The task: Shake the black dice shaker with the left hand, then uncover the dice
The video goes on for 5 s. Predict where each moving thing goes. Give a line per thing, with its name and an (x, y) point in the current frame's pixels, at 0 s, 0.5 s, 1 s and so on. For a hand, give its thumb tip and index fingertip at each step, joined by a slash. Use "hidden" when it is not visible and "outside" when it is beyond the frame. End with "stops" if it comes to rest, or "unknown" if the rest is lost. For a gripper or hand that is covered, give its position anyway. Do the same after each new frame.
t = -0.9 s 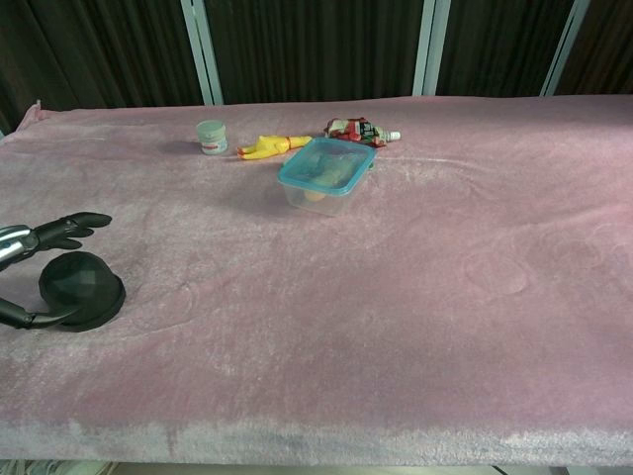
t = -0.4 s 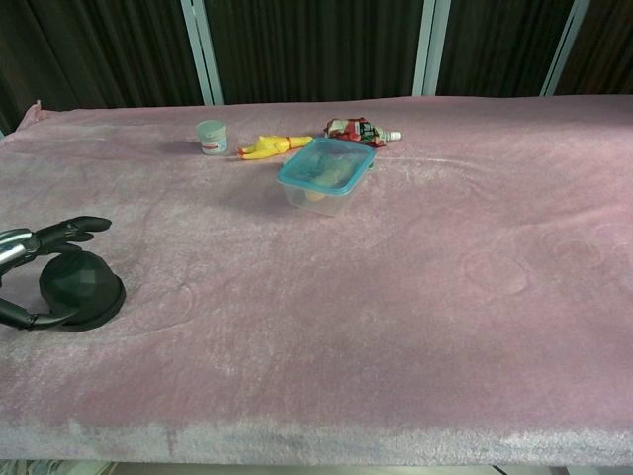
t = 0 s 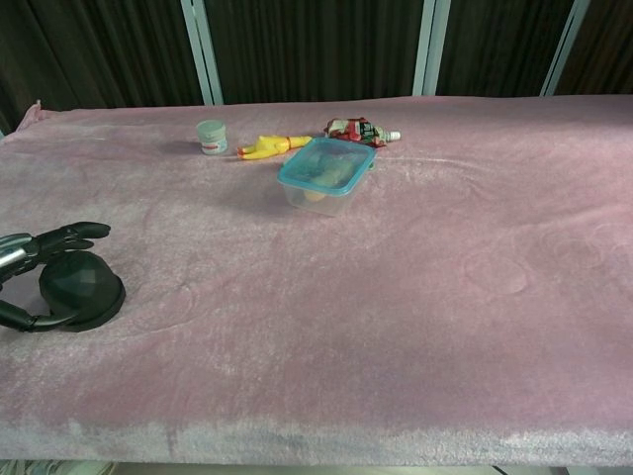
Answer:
black dice shaker cup: (80, 288) (84, 290) (80, 291) (44, 244) (7, 198) (25, 206) (22, 214) (28, 227) (67, 263) (77, 279) (78, 281)
black dice shaker base tray: (88, 302) (91, 303) (89, 306) (52, 261) (9, 213) (38, 226) (33, 232) (38, 244) (77, 279) (86, 292) (87, 294)
left robot hand: (77, 314)/(109, 230) (91, 315)/(116, 232) (86, 310)/(116, 223) (46, 268)/(79, 181) (7, 223)/(36, 169) (13, 218)/(51, 166) (23, 238)/(57, 181) (40, 256)/(68, 199) (81, 280)/(102, 232) (81, 300)/(108, 229) (75, 291)/(102, 215)

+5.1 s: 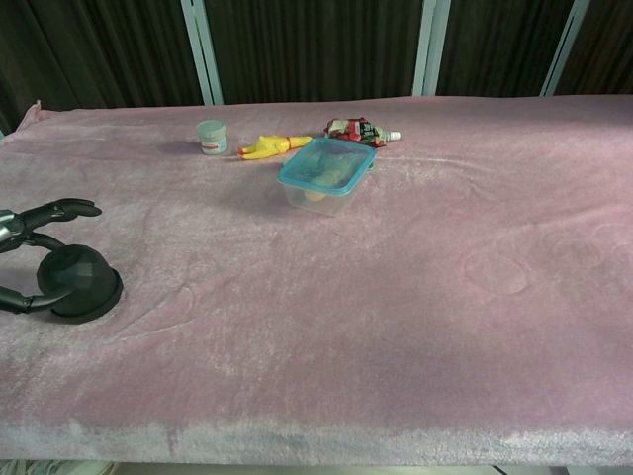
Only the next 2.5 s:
black dice shaker cup: (78, 281) (78, 281) (72, 268) (17, 248) (16, 261) (20, 263)
left robot hand: (74, 288)/(100, 212) (76, 290)/(98, 238) (67, 277)/(90, 231) (16, 262)/(37, 217) (0, 267)/(15, 200) outside

